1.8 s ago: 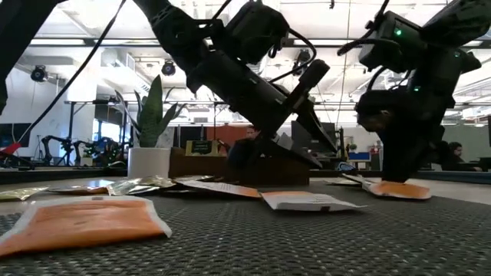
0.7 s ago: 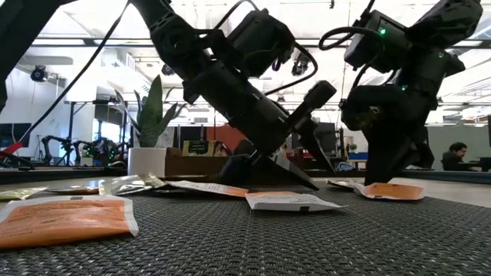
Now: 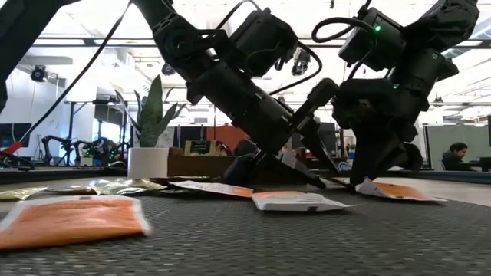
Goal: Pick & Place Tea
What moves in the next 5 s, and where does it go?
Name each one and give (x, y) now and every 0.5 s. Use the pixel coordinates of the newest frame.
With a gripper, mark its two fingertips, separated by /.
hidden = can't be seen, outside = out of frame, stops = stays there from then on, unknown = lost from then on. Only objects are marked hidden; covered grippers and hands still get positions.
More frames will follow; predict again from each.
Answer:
red and yellow tea packet: (339, 183) (343, 164) (283, 74) hidden hidden hidden hidden (247, 2) (253, 17) (273, 52) (269, 69)
gold and red foil tea packet: (156, 183) (169, 182) stops
robot's left gripper: (326, 184)/(338, 173) (328, 151)/(328, 151) (275, 60)/(275, 60) (238, 26)/(238, 26) outside outside outside outside (243, 11)/(243, 10) (236, 55)/(241, 45) (242, 38)/(246, 29)
robot's right gripper: (353, 185)/(355, 187) (346, 155)/(347, 157) (334, 68)/(334, 71) (303, 47)/(304, 51) (250, 18)/(255, 36) outside/(247, 8) outside/(247, 7) outside/(246, 3) (248, 9)/(248, 9) (288, 63)/(288, 63) (280, 65)/(280, 65)

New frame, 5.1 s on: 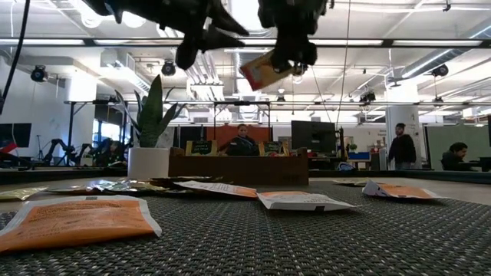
red and yellow tea packet: (265, 71) (266, 57) (271, 59) (276, 61) (281, 64) (283, 67) (286, 70) (287, 116) (288, 173) (288, 185) (288, 185)
robot's left gripper: (244, 44)/(248, 35) (250, 51)/(254, 43) (268, 66)/(272, 57) (261, 69)/(265, 62) (266, 59)/(270, 52) (267, 66)/(272, 59) (270, 71)/(275, 64) (270, 76)/(275, 69) (264, 85)/(270, 79) (265, 114)/(270, 108) (281, 168)/(287, 164)
robot's right gripper: (275, 61)/(275, 61) (275, 51)/(275, 51) (274, 51)/(274, 51) (310, 65)/(310, 65) (287, 57)/(287, 57) (289, 60)/(289, 60) (293, 64)/(293, 64) (291, 56)/(291, 57) (295, 58)/(295, 61) (309, 120)/(310, 125) (313, 156)/(316, 160)

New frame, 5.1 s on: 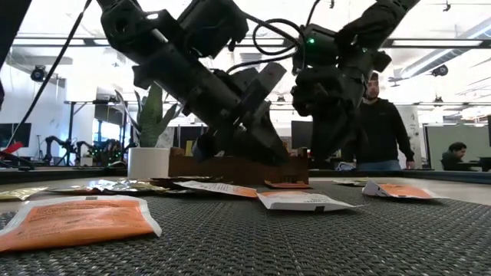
red and yellow tea packet: (288, 185) (291, 183) (293, 182) (294, 181) (292, 179) (287, 149) (283, 134) (283, 146) (287, 150) (292, 156) (295, 158)
robot's left gripper: (280, 164)/(287, 160) (273, 195)/(281, 192) (270, 200)/(277, 197) (269, 202)/(276, 199) (269, 201)/(276, 198) (256, 143)/(262, 139) (233, 106)/(240, 102) (232, 109)/(238, 105) (230, 112)/(236, 109) (224, 106)/(230, 102) (172, 112)/(177, 110)
robot's right gripper: (312, 158)/(316, 162) (303, 159)/(309, 165) (312, 169)/(320, 176) (307, 178)/(315, 185) (297, 171)/(301, 176) (293, 138)/(293, 138) (289, 132)/(289, 132) (293, 142)/(293, 142) (295, 147)/(295, 148) (312, 132)/(314, 135) (364, 150)/(366, 153)

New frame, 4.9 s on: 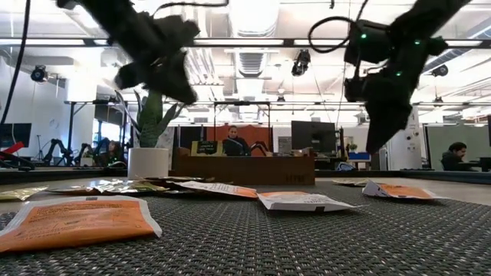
gold and red foil tea packet: (166, 182) (166, 182) (166, 182) (166, 182) (166, 184) (163, 186) (179, 170) (154, 180) (148, 182) (145, 182) (143, 182)
robot's left gripper: (188, 104)/(193, 102) (133, 138)/(137, 134) (150, 158)/(147, 157) (161, 161)/(156, 165) (163, 184)/(159, 191) (173, 168)/(171, 176) (180, 157)/(180, 157) (195, 80)/(195, 80) (192, 116)/(192, 116) (182, 174)/(179, 176) (172, 190)/(169, 192)
robot's right gripper: (368, 152)/(369, 154) (378, 150)/(378, 155) (329, 143)/(330, 150) (299, 152)/(301, 160) (298, 153)/(300, 160) (301, 155)/(303, 162) (302, 156)/(305, 163) (286, 120)/(289, 126) (273, 113)/(278, 124) (212, 136)/(227, 160) (206, 139)/(223, 158)

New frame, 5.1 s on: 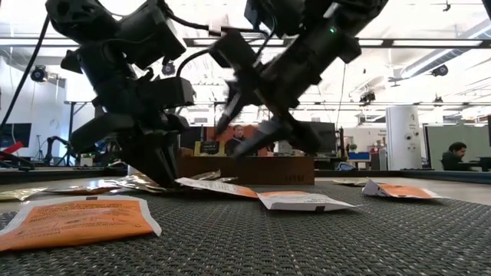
yellow and green tea packet: (201, 177) (211, 176) (213, 174) (231, 163) (273, 136) (302, 99) (282, 106) (274, 120) (240, 120) (223, 139) (209, 153)
yellow foil tea packet: (218, 181) (226, 181) (229, 182) (232, 182) hidden hidden hidden hidden hidden hidden hidden
robot's left gripper: (173, 190)/(171, 192) (184, 186)/(183, 187) (190, 188)/(189, 189) (205, 164)/(204, 164) (233, 69)/(235, 67) (267, 91)/(269, 89) (253, 97)/(255, 95) (213, 92)/(214, 91) (161, 73)/(163, 71) (146, 80)/(148, 78) (143, 82)/(145, 80)
robot's right gripper: (216, 143)/(234, 160) (222, 165)/(240, 179) (215, 169)/(228, 182) (237, 138)/(237, 138) (292, 120)/(292, 120) (273, 87)/(273, 87) (272, 83)/(272, 83) (260, 102)/(260, 102) (222, 95)/(222, 95) (207, 112)/(207, 112) (204, 116)/(204, 116)

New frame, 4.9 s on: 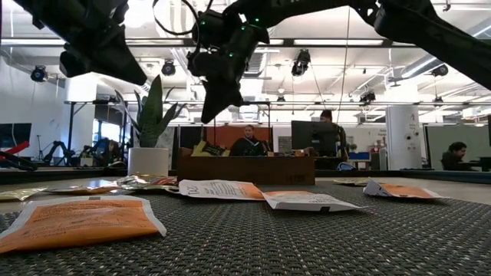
yellow foil tea packet: hidden hidden hidden hidden hidden hidden hidden (223, 172) (222, 159) (222, 105) (225, 31)
orange and white tea packet: (404, 190) (404, 190) (404, 190) (404, 190) (404, 190) (401, 191) (398, 191) (394, 191) stops
orange and white tea packet: (221, 189) (221, 189) (221, 189) (221, 189) (221, 189) (218, 190) (215, 190) (211, 191) stops
robot's left gripper: (144, 81)/(146, 79) (139, 95)/(141, 93) (146, 86)/(147, 84) (118, 118)/(119, 117) (143, 112)/(143, 109) (187, 161)/(188, 160) (193, 184)/(194, 183) (210, 182)/(211, 181) (224, 154)/(225, 152) (197, 77)/(199, 74) (185, 42)/(185, 37)
robot's right gripper: (204, 120)/(204, 120) (218, 96)/(218, 96) (255, 93)/(256, 93) (289, 119)/(289, 119) (252, 142)/(264, 156) (233, 169)/(250, 184) (239, 171)/(257, 185) (224, 161)/(235, 170) (229, 155)/(229, 155) (235, 75)/(235, 75) (235, 28)/(235, 28)

